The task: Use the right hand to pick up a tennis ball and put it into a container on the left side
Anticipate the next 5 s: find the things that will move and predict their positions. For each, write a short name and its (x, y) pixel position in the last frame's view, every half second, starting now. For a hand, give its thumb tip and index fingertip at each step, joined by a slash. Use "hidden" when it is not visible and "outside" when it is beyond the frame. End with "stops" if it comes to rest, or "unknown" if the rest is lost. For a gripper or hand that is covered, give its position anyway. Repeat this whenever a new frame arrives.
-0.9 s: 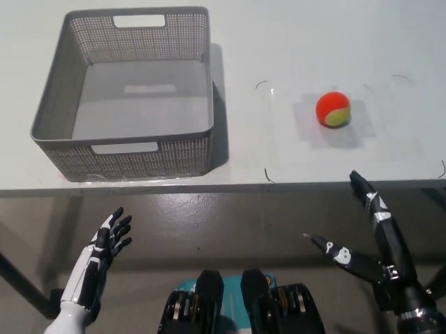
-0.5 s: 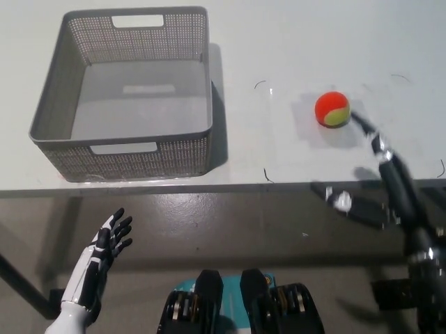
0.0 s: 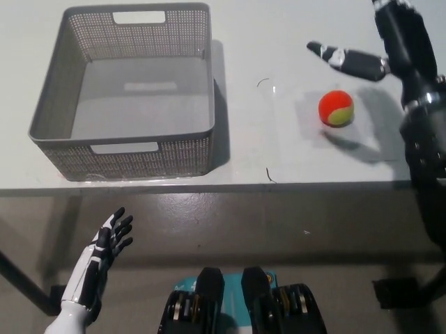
orange and yellow tennis ball: (336, 108) (335, 108) (334, 108) (334, 108) (334, 108) (335, 108) (337, 110) (345, 110) (339, 109) (323, 65) (279, 10)
left robot hand: (105, 228)/(123, 208) (105, 227)/(124, 206) (105, 226)/(124, 205) (105, 226)/(124, 205) (104, 226)/(123, 205) (103, 225)/(122, 204) (98, 222)/(117, 201) (95, 215)/(114, 194) (94, 213)/(113, 192) stops
right robot hand: (307, 45)/(352, 0) (309, 45)/(348, 0) (310, 60)/(345, 15) (309, 88)/(343, 42) (304, 105)/(337, 62) (302, 115)/(332, 77) (314, 113)/(324, 97) (325, 104)/(329, 93) (332, 92)/(336, 82) (330, 42)/(336, 35) (291, 0)/(297, 0)

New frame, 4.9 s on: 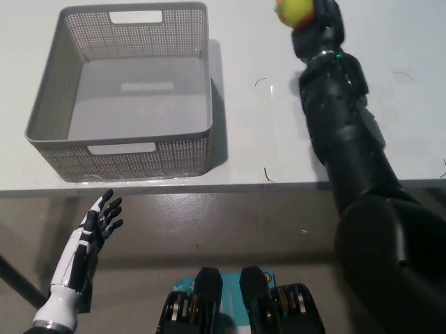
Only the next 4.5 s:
orange and yellow tennis ball: (297, 8) (207, 18) (145, 41) (141, 91) (135, 142) (114, 149) (107, 150) stops
left robot hand: (93, 212)/(111, 191) (95, 209)/(114, 188) (97, 206)/(116, 185) (102, 201)/(120, 181) (106, 197)/(124, 175) (108, 197)/(126, 176) (110, 206)/(127, 187) (111, 235)/(131, 216) (111, 246)/(134, 225) (90, 246)/(145, 260)
right robot hand: (311, 0)/(317, 0) (213, 0)/(218, 0) (140, 17)/(141, 13) (119, 60)/(121, 34) (109, 58)/(140, 10) (142, 9)/(189, 0) (224, 79)/(277, 42) (327, 229)/(377, 163) (321, 269)/(362, 207) (316, 266)/(353, 206)

